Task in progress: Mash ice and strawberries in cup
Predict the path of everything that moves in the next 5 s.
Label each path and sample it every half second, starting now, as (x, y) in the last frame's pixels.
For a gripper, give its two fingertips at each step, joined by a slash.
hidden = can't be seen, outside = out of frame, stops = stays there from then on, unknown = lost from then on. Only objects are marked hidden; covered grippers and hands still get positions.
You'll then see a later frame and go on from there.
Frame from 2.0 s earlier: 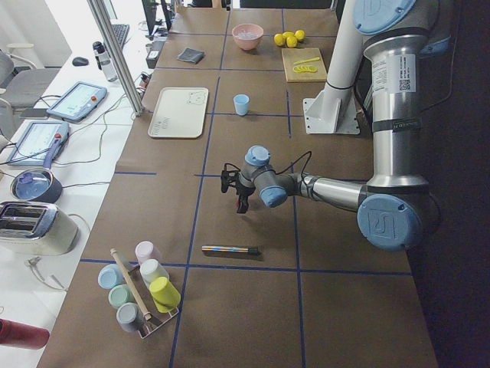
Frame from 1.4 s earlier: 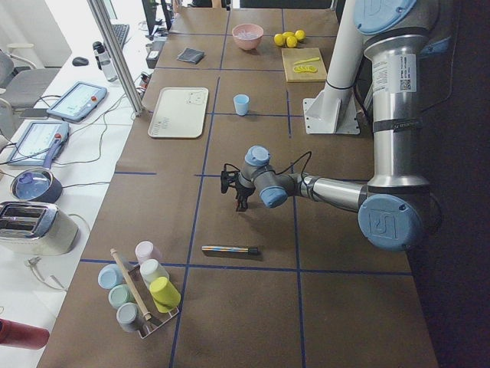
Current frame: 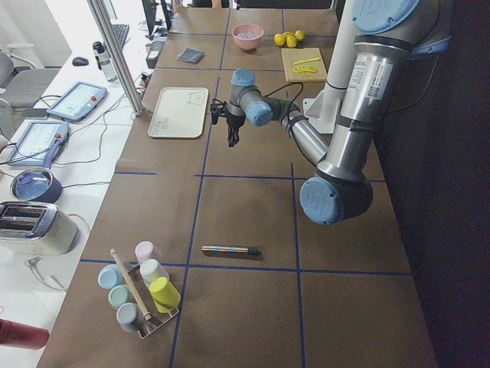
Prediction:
small red strawberry: (232, 143) (234, 115) (237, 96) (241, 96) hidden hidden hidden hidden hidden hidden hidden
robot's left gripper: (231, 139)/(230, 134) (233, 109)/(232, 104) (236, 99)/(234, 95) (240, 99)/(239, 94) (241, 98)/(240, 94) (242, 100)/(239, 90) (241, 100)/(237, 87) (235, 114)/(233, 100) (225, 135)/(227, 121) (213, 174)/(219, 158) (212, 213)/(218, 194)

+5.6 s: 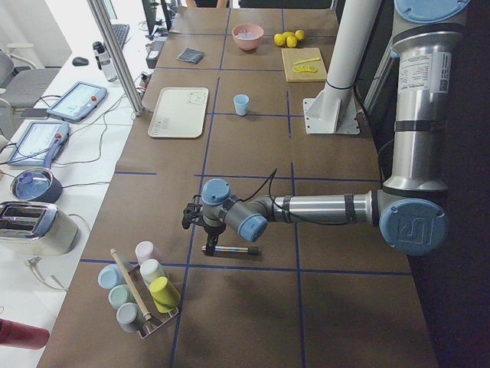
steel muddler with black tip: (230, 250) (230, 250) (230, 250) (230, 250) (230, 250) (230, 248) (225, 237) (216, 214) (205, 171) (201, 122) (209, 99)
robot's left gripper: (212, 250)/(217, 229) (212, 260)/(215, 238) (215, 260)/(218, 238) (218, 260)/(220, 238) (219, 262)/(221, 241) (219, 261)/(221, 244) (218, 252)/(219, 245) (206, 218)/(209, 212) (189, 167)/(193, 162) (192, 117)/(197, 113) (204, 90)/(210, 86)

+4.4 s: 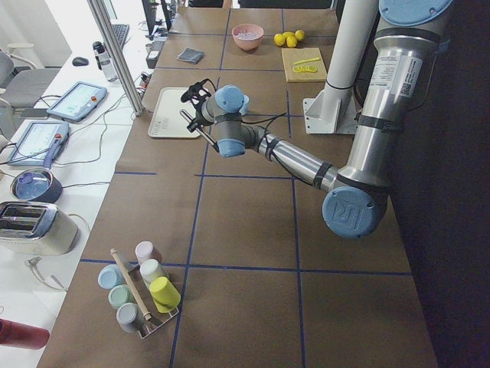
steel muddler with black tip: (199, 129) (206, 104) (222, 85) (228, 80) (231, 79) (233, 79) (233, 79) (233, 79) (234, 82) (236, 84) (237, 86)
robot's left gripper: (190, 128)/(195, 123) (199, 96)/(205, 92) (219, 76)/(224, 72) (224, 73)/(229, 69) (227, 73)/(232, 69) (226, 72)/(231, 69) (226, 71)/(231, 68) (227, 73)/(232, 70) (230, 76)/(234, 73) (229, 78)/(234, 75) (230, 81)/(234, 77)

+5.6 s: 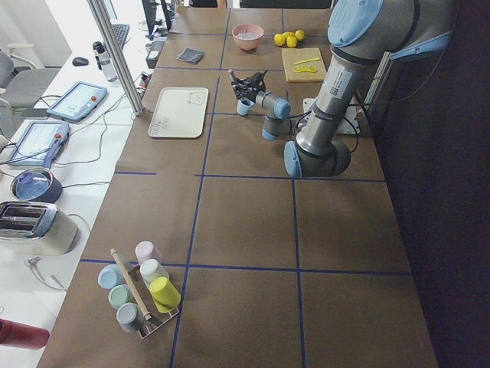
steel muddler with black tip: (238, 88) (233, 80) (228, 72) (223, 64) (214, 86) (207, 114) (211, 147) (219, 176) (228, 205) (231, 221) (234, 234)
robot's left gripper: (232, 83)/(236, 80) (232, 80)/(236, 76) (228, 66)/(232, 63) (216, 57)/(221, 53) (204, 75)/(208, 70) (198, 116)/(201, 109) (199, 148)/(199, 141) (207, 178)/(207, 170) (218, 215)/(218, 208) (224, 235)/(225, 229) (226, 246)/(227, 239)

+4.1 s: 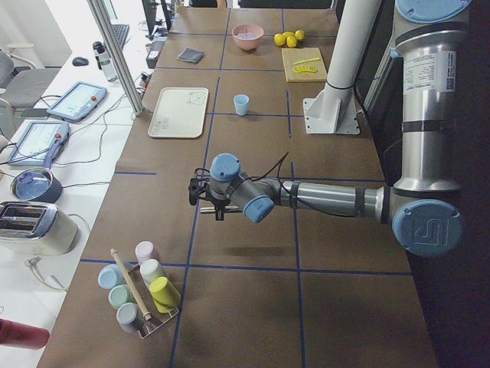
steel muddler with black tip: (229, 210) (232, 223) (234, 237) (235, 246) (234, 250) stops
robot's left gripper: (220, 221)/(221, 214) (225, 237)/(226, 231) (225, 247)/(227, 240) (224, 249)/(225, 243) (218, 256)/(220, 243) (217, 253)/(221, 233) (215, 245)/(222, 224) (210, 258)/(219, 234) (223, 266)/(228, 239) (223, 277)/(227, 248) (221, 278)/(225, 250)

